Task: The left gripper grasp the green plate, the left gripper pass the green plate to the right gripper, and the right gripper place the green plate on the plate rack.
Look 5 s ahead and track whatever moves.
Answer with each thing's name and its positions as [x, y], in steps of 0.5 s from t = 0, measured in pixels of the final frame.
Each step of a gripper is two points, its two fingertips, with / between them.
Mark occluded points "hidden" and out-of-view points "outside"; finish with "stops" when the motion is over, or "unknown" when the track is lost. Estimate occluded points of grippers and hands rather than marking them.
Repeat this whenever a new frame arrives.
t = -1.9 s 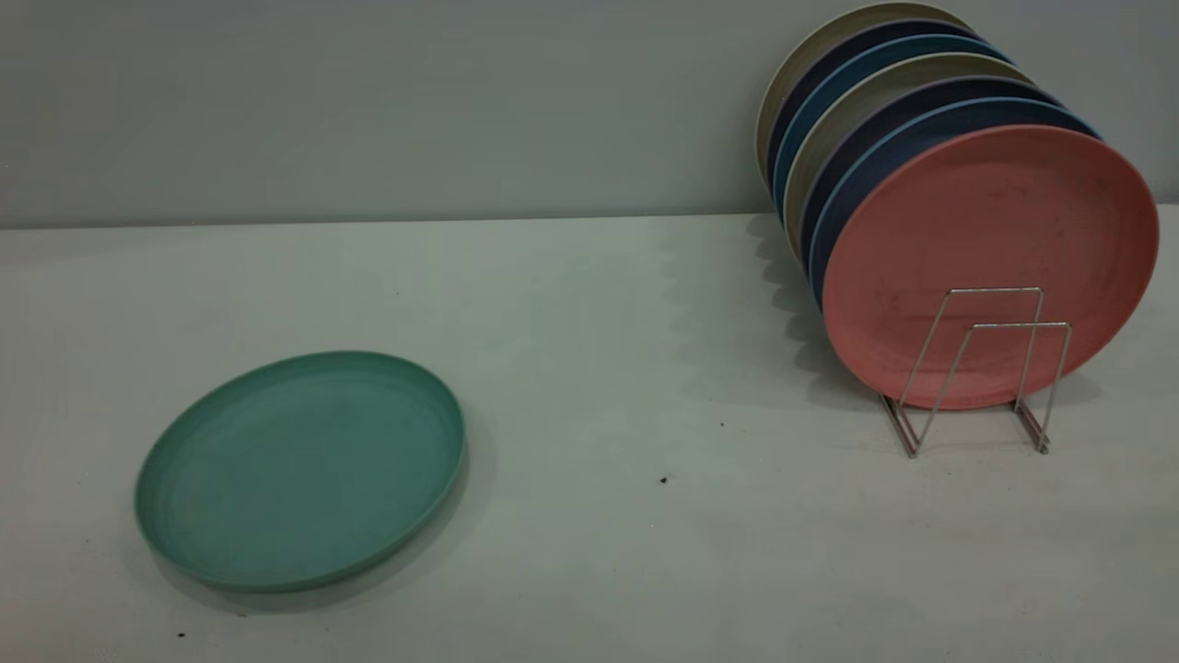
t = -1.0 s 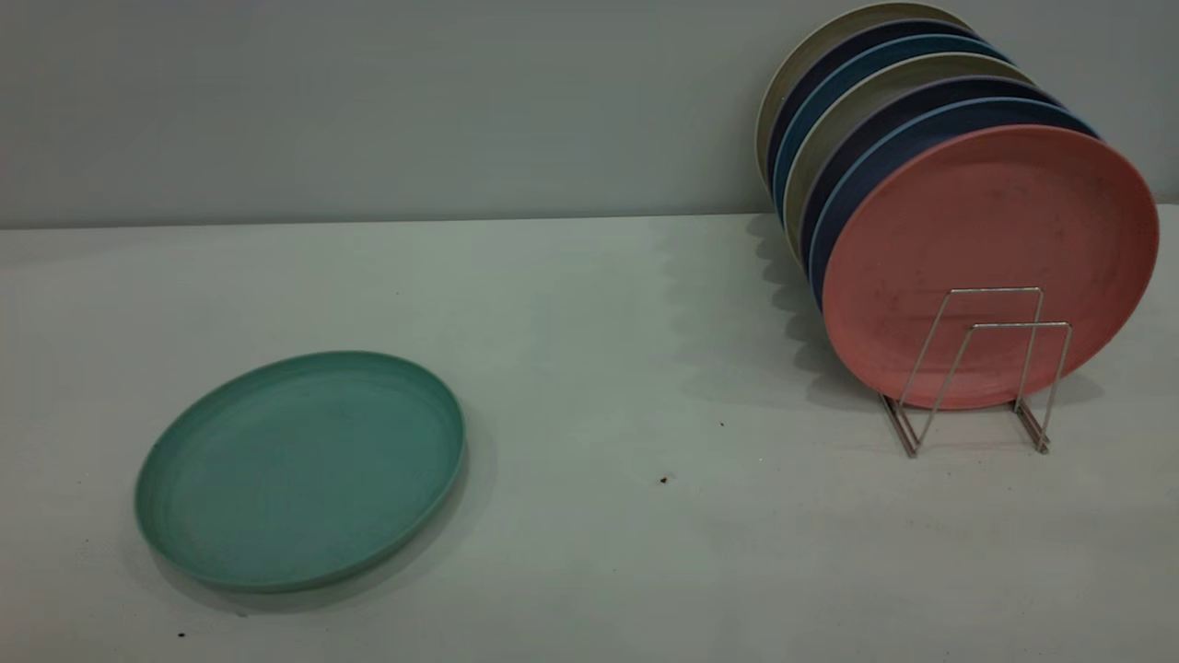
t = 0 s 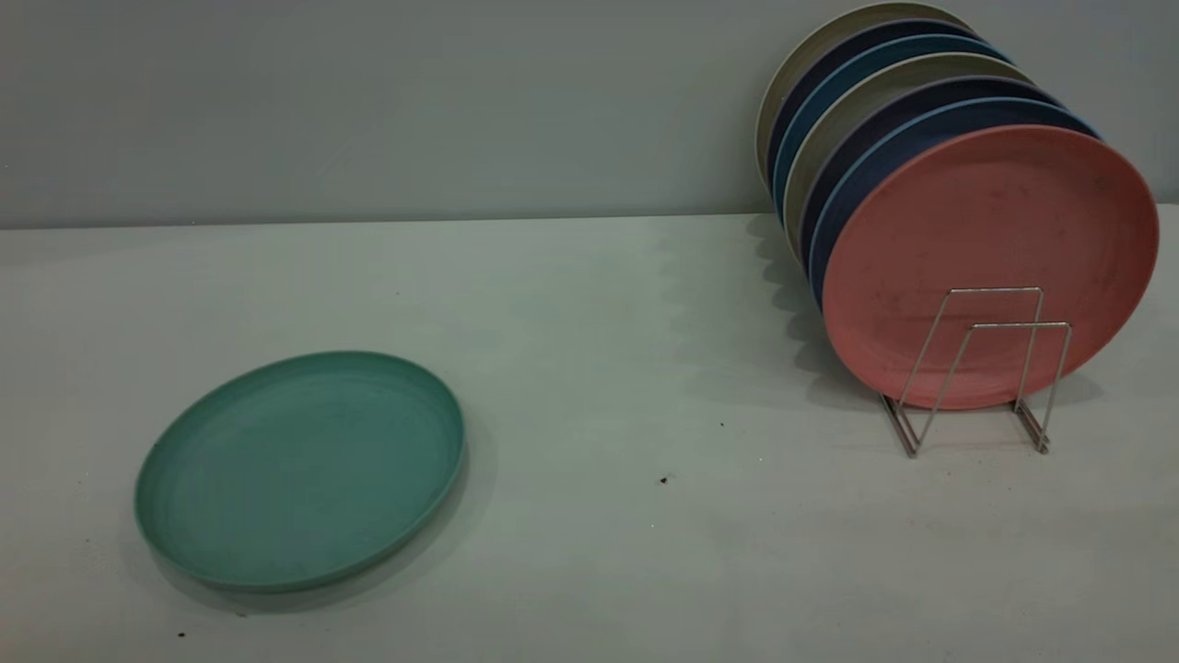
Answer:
green plate: [300, 470] [300, 470] [300, 470] [300, 470] [300, 470] [300, 470] [307, 470] [345, 411] [402, 313] [451, 306] [500, 298]
robot's left gripper: outside outside outside outside/[74, 243] [46, 451]/[129, 431] [116, 499]/[191, 473] [168, 507]/[187, 499] [192, 427]/[194, 426] [268, 324]/[269, 323] [294, 324]/[295, 323] [352, 314]/[353, 313]
robot's right gripper: outside outside outside [844, 190]/[908, 186] [652, 312]/[715, 315] [642, 315]/[704, 319] [642, 314]/[704, 317] [679, 337]/[735, 362] [601, 284]/[644, 329] [581, 254]/[621, 303] [582, 251]/[615, 291]

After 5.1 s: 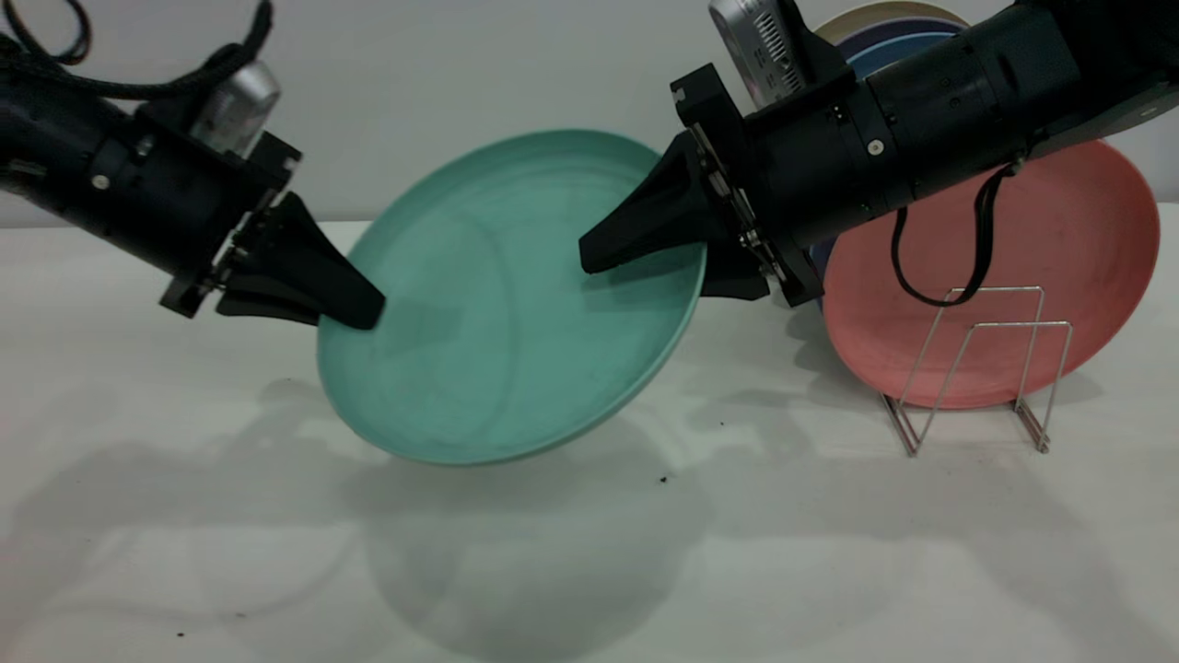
green plate: [512, 296] [533, 273] [623, 240] [824, 174] [1022, 116] [1010, 173] [998, 230] [989, 283] [1003, 300] stops
robot's left gripper: [370, 318]/[371, 317] [355, 333]/[395, 297] [241, 192]/[278, 140] [216, 129]/[248, 83] [216, 129]/[248, 83] [216, 129]/[248, 83] [216, 129]/[248, 83] [216, 129]/[248, 83] [208, 106]/[235, 53] outside outside
robot's right gripper: [587, 256]/[613, 287] [604, 277]/[617, 290] [715, 235]/[724, 241] [928, 61]/[927, 46] [1103, 14]/outside [1067, 107]/[1067, 92] [1039, 131]/[1040, 107] [1028, 147]/[1031, 110] [1062, 20]/outside outside outside

